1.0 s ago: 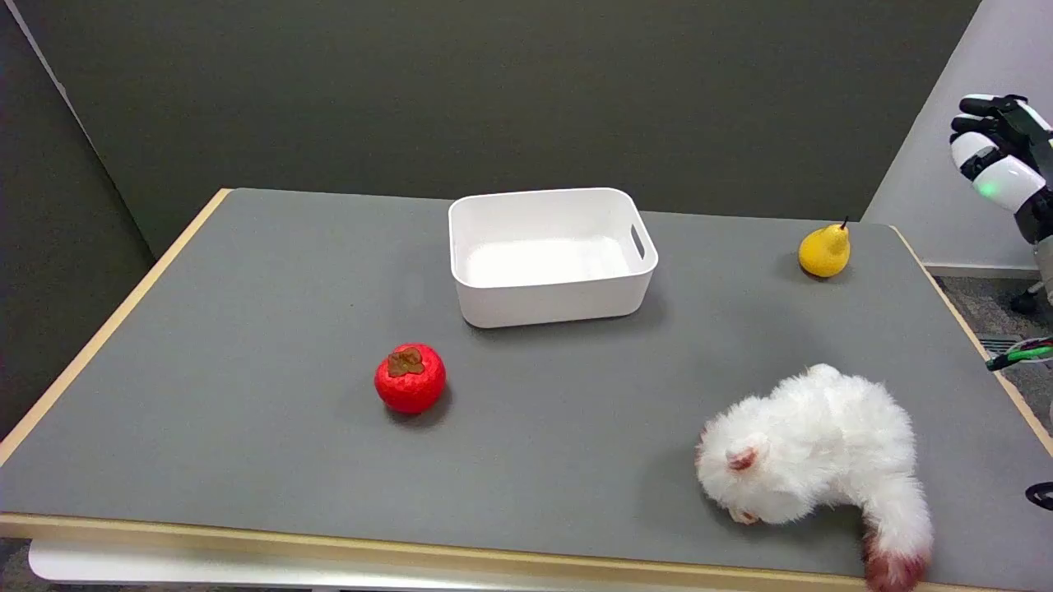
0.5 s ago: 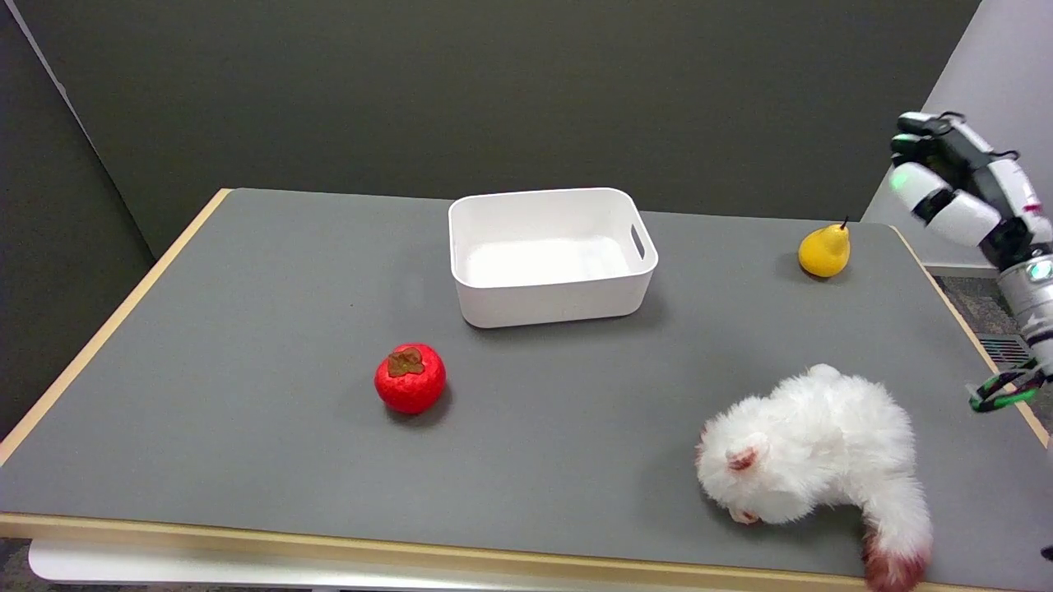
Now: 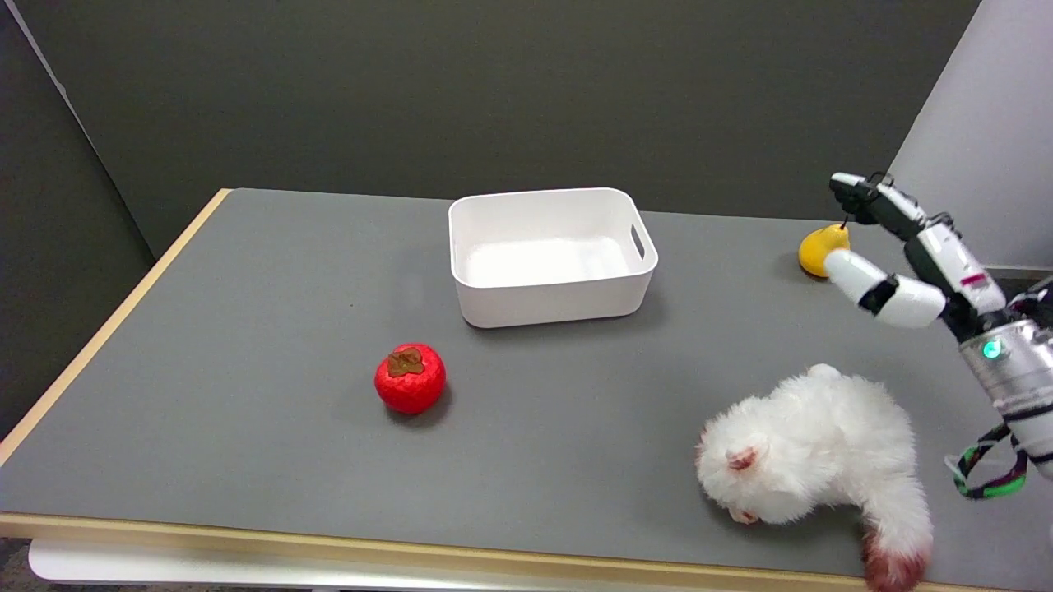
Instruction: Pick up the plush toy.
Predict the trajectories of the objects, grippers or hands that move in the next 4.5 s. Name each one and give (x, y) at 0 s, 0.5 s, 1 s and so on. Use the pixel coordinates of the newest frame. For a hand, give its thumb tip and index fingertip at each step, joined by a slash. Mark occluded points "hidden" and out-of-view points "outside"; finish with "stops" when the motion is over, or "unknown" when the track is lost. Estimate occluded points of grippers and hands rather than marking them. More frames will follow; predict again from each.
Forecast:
white plush cat: (818, 455) (818, 455) (817, 455) (817, 455) (816, 454) (799, 450) (783, 434) (783, 384) (799, 305) (811, 242)
five-fingered robot hand: (829, 258)/(833, 179) (812, 331)/(814, 240) (812, 371)/(816, 280) (824, 389)/(834, 306) (836, 408)/(851, 332) (814, 403)/(821, 351) (798, 384)/(818, 352) (801, 340)/(835, 314) (820, 260)/(856, 236) (836, 196)/(874, 174)

